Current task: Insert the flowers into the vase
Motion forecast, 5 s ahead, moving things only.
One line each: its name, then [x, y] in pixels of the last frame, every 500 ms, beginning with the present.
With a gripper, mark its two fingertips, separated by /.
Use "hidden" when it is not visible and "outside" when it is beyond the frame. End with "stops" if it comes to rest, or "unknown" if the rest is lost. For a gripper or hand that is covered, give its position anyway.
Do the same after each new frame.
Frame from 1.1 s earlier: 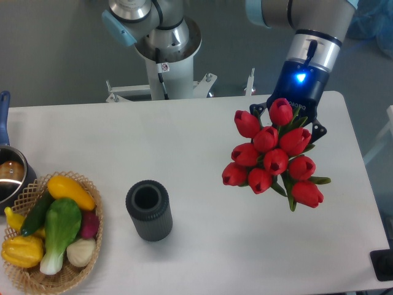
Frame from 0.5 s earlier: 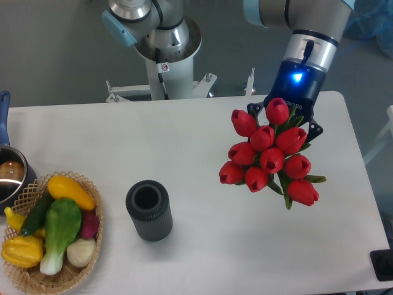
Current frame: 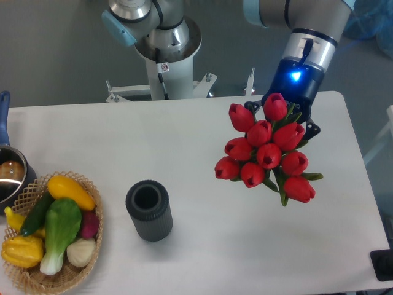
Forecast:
red tulip bouquet: [267, 152] [248, 152] [230, 152] [180, 152] [130, 152] [114, 156] [109, 162] [115, 168] [120, 175] [125, 180] [130, 184]
gripper: [263, 166]/[261, 166] [257, 171]/[255, 170] [231, 176]/[229, 175] [170, 177]/[168, 176] [137, 177]/[136, 176] [119, 181]/[119, 180] [115, 185]/[114, 184] [119, 186]/[118, 185] [123, 191]/[122, 190] [126, 191]/[125, 190] [132, 201]/[131, 199]

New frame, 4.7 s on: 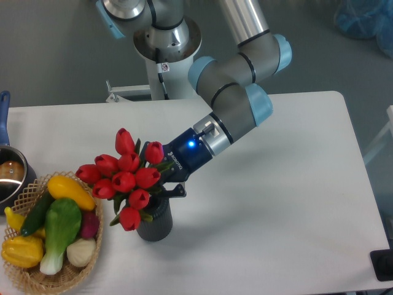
red tulip bouquet: [127, 182] [133, 186] [135, 186] [137, 185] [136, 185] [139, 194] [141, 193] stops
gripper: [130, 198]/[129, 196] [135, 202]/[134, 200] [139, 202]/[137, 200] [140, 201]/[138, 198] [142, 203]/[137, 195] [146, 206]/[136, 191] [148, 208]/[135, 189] [155, 211]/[135, 182] [172, 210]/[148, 180] [217, 202]/[189, 177] [283, 161]/[247, 147]

